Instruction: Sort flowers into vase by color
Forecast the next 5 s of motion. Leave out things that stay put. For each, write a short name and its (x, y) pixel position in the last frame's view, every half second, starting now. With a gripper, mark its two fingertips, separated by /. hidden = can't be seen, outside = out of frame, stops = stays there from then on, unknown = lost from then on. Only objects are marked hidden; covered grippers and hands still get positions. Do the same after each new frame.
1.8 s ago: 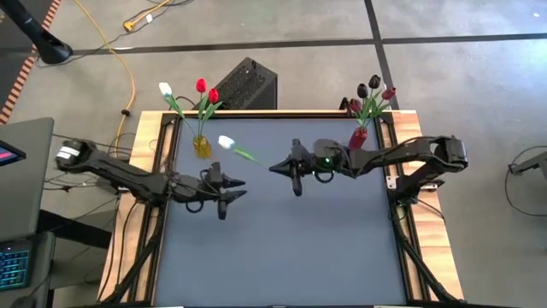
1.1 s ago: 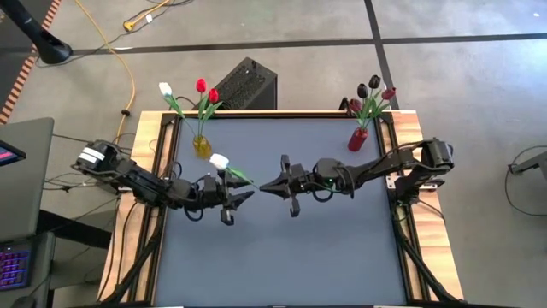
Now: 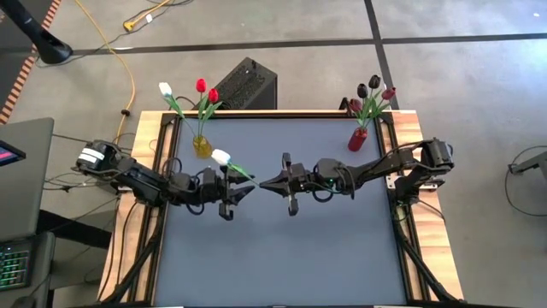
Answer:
white tulip: (239, 171) (239, 170) (238, 169) (225, 161) (211, 153) (189, 138) (179, 124) (176, 116) (176, 112) (180, 107) (184, 111)
robot's left gripper: (254, 177)/(254, 186) (258, 177)/(258, 186) (258, 180)/(258, 181) (252, 176)/(252, 176) (225, 163)/(225, 163) (202, 146)/(202, 146) (187, 129)/(187, 129) (186, 125)/(186, 125) (186, 122)/(186, 122) (187, 119)/(187, 119) (190, 119)/(190, 119)
robot's right gripper: (261, 186)/(261, 186) (261, 186)/(261, 185) (261, 187)/(261, 184) (265, 189)/(263, 175) (275, 190)/(274, 174) stops

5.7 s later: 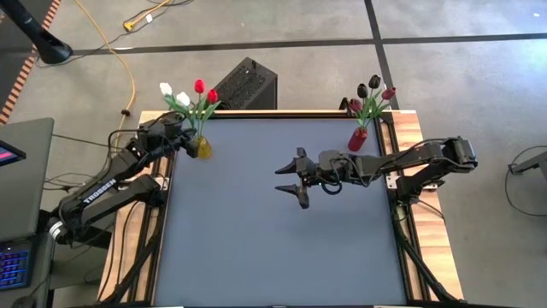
white tulip: (191, 120) (192, 113) (194, 109) stops
robot's left gripper: (196, 131)/(196, 131) (192, 136)/(198, 139) (202, 146)/(206, 151) (218, 159)/(219, 165) (221, 173)/(220, 181) (223, 180)/(222, 187) (211, 173)/(210, 180) (209, 173)/(208, 181) (209, 173)/(208, 181) (209, 175)/(208, 182) (209, 179)/(208, 186)
robot's right gripper: (276, 188)/(276, 174) (276, 188)/(276, 174) (275, 187)/(276, 173) (279, 182)/(281, 169) (299, 171)/(302, 157) (310, 171)/(311, 164) (326, 169)/(326, 169) (332, 170)/(332, 169) (335, 174)/(335, 173) (336, 177)/(336, 177) (336, 178)/(336, 176)

